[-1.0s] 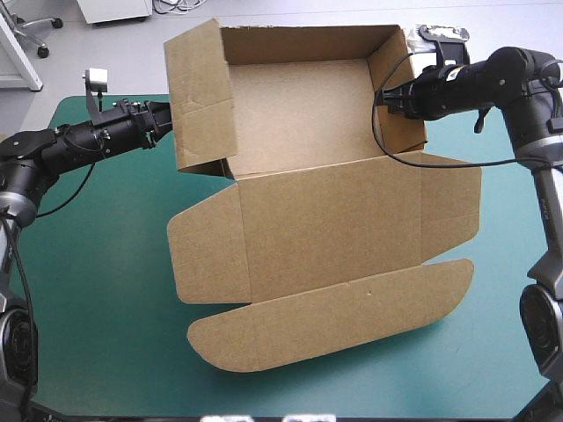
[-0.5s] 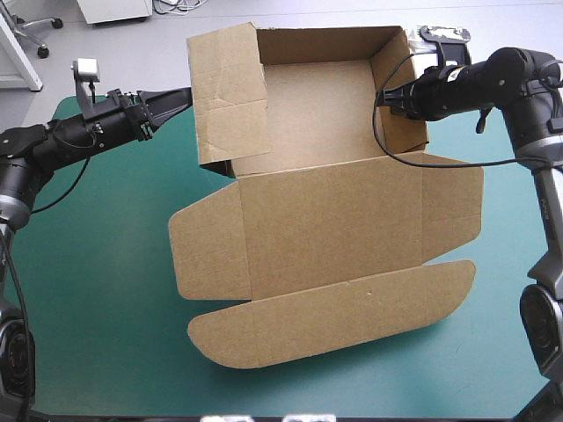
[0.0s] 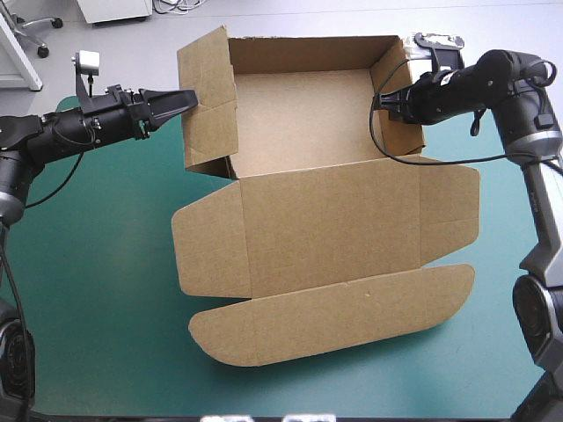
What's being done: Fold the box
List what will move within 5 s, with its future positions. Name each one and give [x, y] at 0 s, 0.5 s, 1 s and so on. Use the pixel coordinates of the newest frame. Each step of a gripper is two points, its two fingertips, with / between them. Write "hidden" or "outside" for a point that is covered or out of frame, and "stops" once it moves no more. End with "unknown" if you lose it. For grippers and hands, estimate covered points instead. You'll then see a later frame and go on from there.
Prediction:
brown cardboard box: [318, 202] [318, 207] [306, 229] [307, 235] [305, 241] [295, 244] [287, 245] [279, 247] [293, 247] [292, 254] [291, 255]
left gripper: [194, 94]/[196, 101] [215, 115]/[216, 123] [227, 133]/[227, 141] [232, 141]/[231, 148] [233, 150]/[231, 156] [225, 160]/[221, 166] [220, 161]/[216, 167] [215, 162]/[211, 168] [225, 170]/[220, 175] [228, 176]/[224, 181] [229, 177]/[224, 182]
right gripper: [388, 114]/[391, 113] [384, 119]/[388, 118] [369, 137]/[372, 136] [366, 144]/[370, 143] [362, 151]/[366, 150] [355, 156]/[360, 155] [352, 163]/[357, 163] [348, 170]/[353, 170] [354, 173]/[360, 173] [351, 179]/[357, 179] [350, 181]/[355, 181]

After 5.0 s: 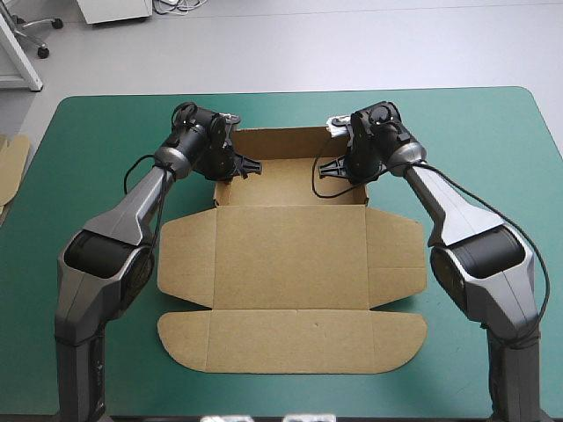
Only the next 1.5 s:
left gripper: [229, 177]/[224, 182] [228, 177]/[223, 182] [232, 171]/[227, 175] [236, 164]/[231, 169]
right gripper: [350, 181]/[355, 181] [348, 185]/[354, 185] [349, 177]/[355, 178] [350, 170]/[357, 171]

